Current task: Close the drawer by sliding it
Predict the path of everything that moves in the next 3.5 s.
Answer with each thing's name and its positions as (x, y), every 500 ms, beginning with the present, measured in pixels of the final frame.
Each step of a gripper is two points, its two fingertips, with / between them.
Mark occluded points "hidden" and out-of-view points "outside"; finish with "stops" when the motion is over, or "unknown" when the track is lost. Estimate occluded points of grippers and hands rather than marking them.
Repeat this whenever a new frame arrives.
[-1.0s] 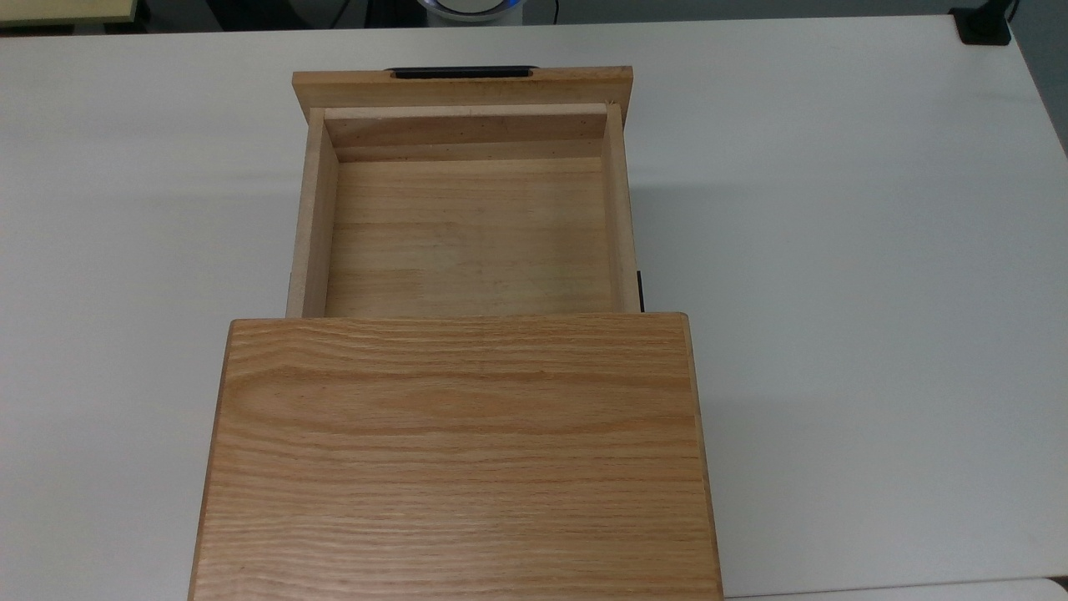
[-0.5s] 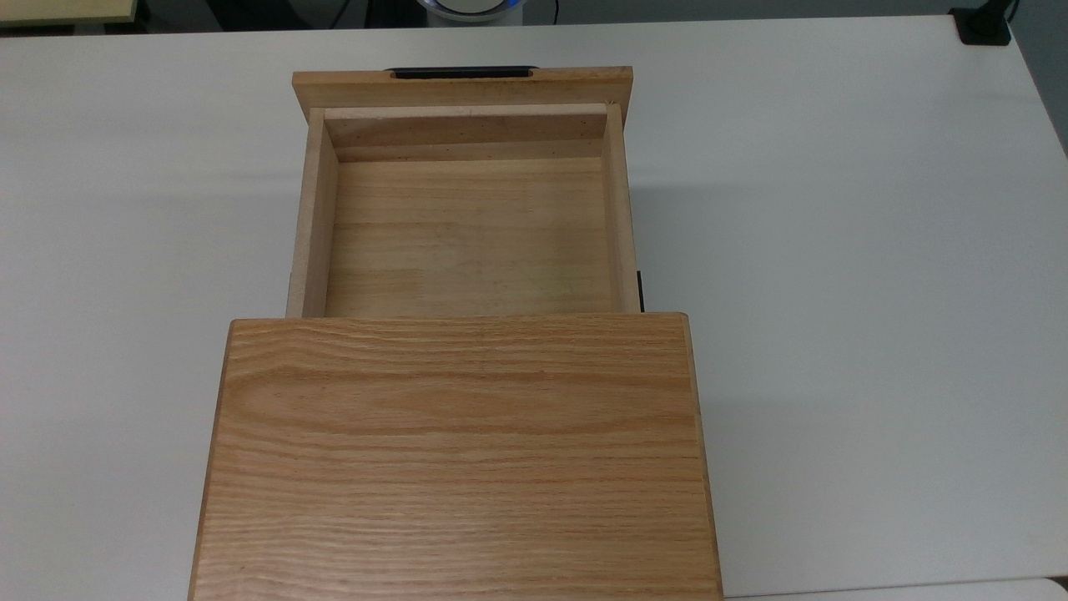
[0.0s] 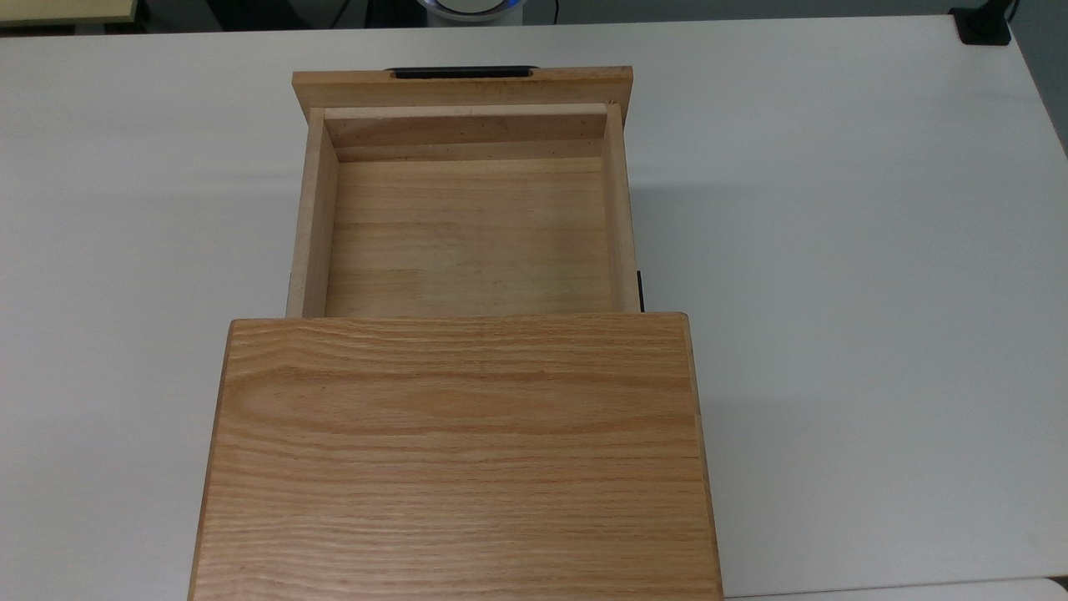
wooden drawer with black handle: (464, 210) (464, 210) (464, 213) (464, 246) (462, 320) (460, 402) (458, 461) (457, 477)
black robot gripper: outside outside (447, 38)/(454, 38) (470, 112)/(478, 112) (474, 184)/(483, 184) (475, 261)/(485, 261) (475, 315)/(485, 315) (472, 329)/(482, 329)

